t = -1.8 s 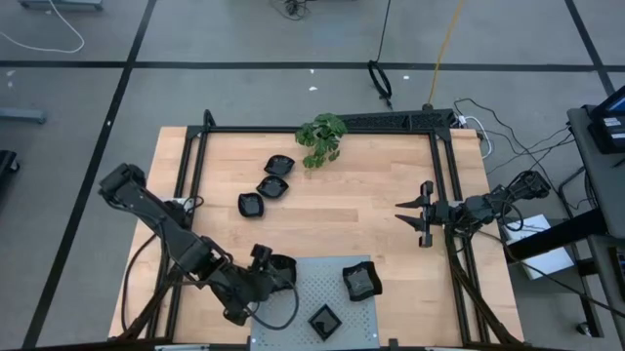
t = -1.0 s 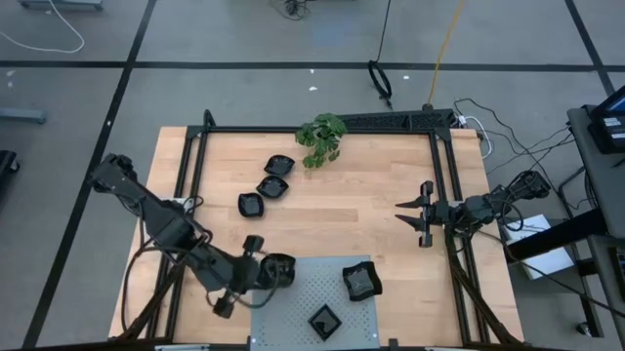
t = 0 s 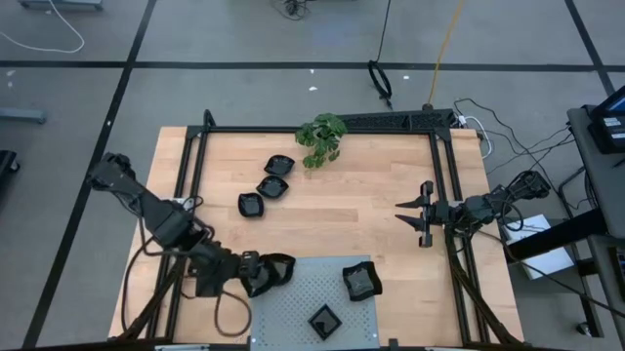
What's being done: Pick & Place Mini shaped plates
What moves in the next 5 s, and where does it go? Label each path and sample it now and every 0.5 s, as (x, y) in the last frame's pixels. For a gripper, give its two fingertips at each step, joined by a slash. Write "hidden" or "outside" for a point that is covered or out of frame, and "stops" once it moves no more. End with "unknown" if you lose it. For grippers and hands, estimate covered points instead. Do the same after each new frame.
black wavy mini plate: (279, 269) (279, 269) (278, 270) (277, 270) (277, 270) (277, 273) (277, 277) (278, 282) (284, 286) (289, 289) (289, 289)
black wavy mini plate: (260, 278) (264, 271) (269, 266) (273, 266) (276, 268) (277, 271) (277, 276) (278, 281) (284, 285) (289, 288) (289, 288)
robot's left gripper: (242, 277)/(242, 277) (244, 265)/(244, 265) (254, 257)/(254, 257) (259, 263)/(259, 263) (266, 260)/(266, 260) (260, 268)/(259, 267) (268, 266)/(268, 266) (264, 276)/(264, 275) (269, 284)/(267, 284) (276, 278)/(273, 278) (271, 265)/(268, 266)

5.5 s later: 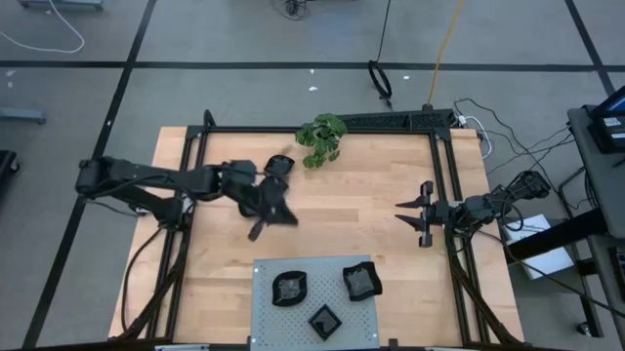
robot's left gripper: (299, 223)/(297, 226) (265, 164)/(267, 166) (252, 158)/(254, 158) (247, 157)/(249, 157) (254, 164)/(256, 165) (252, 168)/(254, 169) (249, 176)/(251, 176) (243, 201)/(245, 201) (232, 203)/(243, 201) (231, 207)/(248, 204) (237, 206)/(242, 206)

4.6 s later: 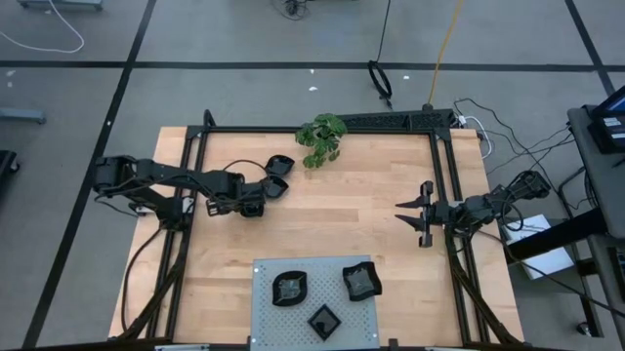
black wavy mini plate: (251, 205) (252, 204) (253, 202) (256, 200) (259, 199) (263, 197) (269, 216) (280, 238) (292, 264) (281, 294) (277, 303)
robot's left gripper: (233, 207)/(248, 204) (237, 207)/(240, 206) (240, 204)/(241, 204) (245, 204)/(246, 204) (247, 191)/(248, 191) (254, 190)/(254, 190) (263, 200)/(263, 200) (273, 219)/(273, 219) (290, 250)/(290, 250) (274, 279)/(274, 279) (278, 285)/(278, 285)

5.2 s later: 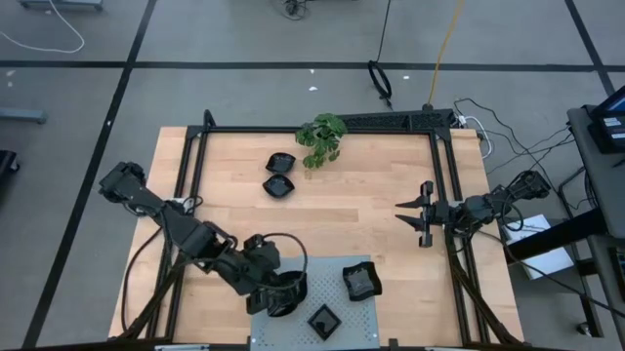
black wavy mini plate: (281, 298) (288, 292) (291, 290) (290, 286) stops
robot's left gripper: (281, 280)/(281, 280) (289, 273)/(289, 274) (290, 269)/(291, 273) (288, 266)/(292, 280) (287, 268)/(292, 286) (281, 260)/(288, 283) (256, 206)/(275, 226) (256, 180)/(272, 196) (257, 168)/(271, 182) (263, 172)/(275, 185) (267, 175)/(274, 182)

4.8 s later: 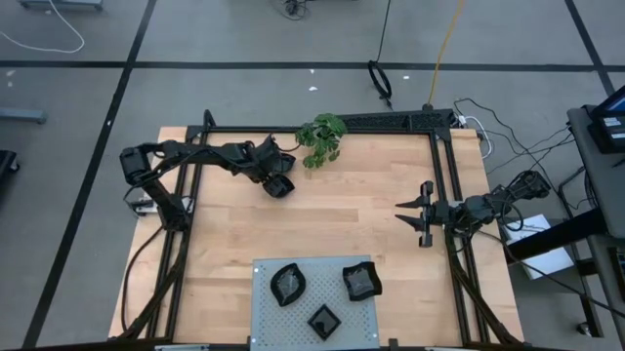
black wavy mini plate: (278, 186) (277, 185) (278, 184) (274, 183) (273, 188) (278, 211) (285, 239) (291, 267) (292, 285) stops
robot's left gripper: (265, 175)/(275, 184) (269, 176)/(272, 180) (270, 179)/(270, 179) (266, 174)/(267, 174) (263, 178)/(263, 179) (269, 196)/(270, 196) (280, 227)/(280, 227) (276, 259)/(276, 259) (276, 280)/(276, 280) stops

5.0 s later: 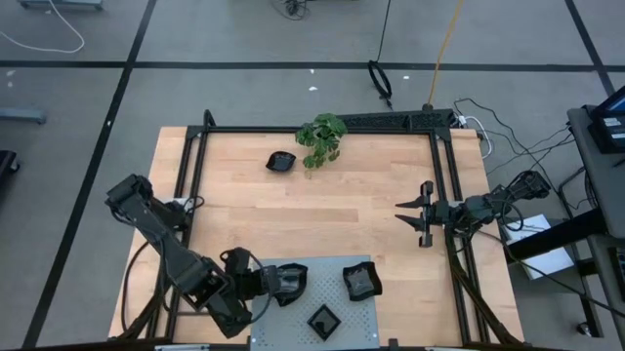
black wavy mini plate: (288, 285) (288, 283) (287, 282) (281, 282) (276, 283) stops
black wavy mini plate: (288, 285) (288, 283) (287, 282) (281, 282) (276, 283) stops
black wavy mini plate: (288, 284) (288, 283) (287, 282) (281, 282) (276, 282) stops
black wavy mini plate: (289, 281) (289, 281) (289, 282) (283, 281) (277, 281) (278, 281) (281, 281) (279, 281) stops
robot's left gripper: (275, 280)/(275, 280) (278, 280)/(278, 280) (276, 283)/(278, 282) (272, 285)/(278, 283) (270, 284)/(286, 279) (268, 285)/(281, 282) (266, 283)/(277, 281) (264, 291)/(275, 288) (267, 294)/(277, 292) (268, 297)/(275, 295) (255, 239)/(273, 236)

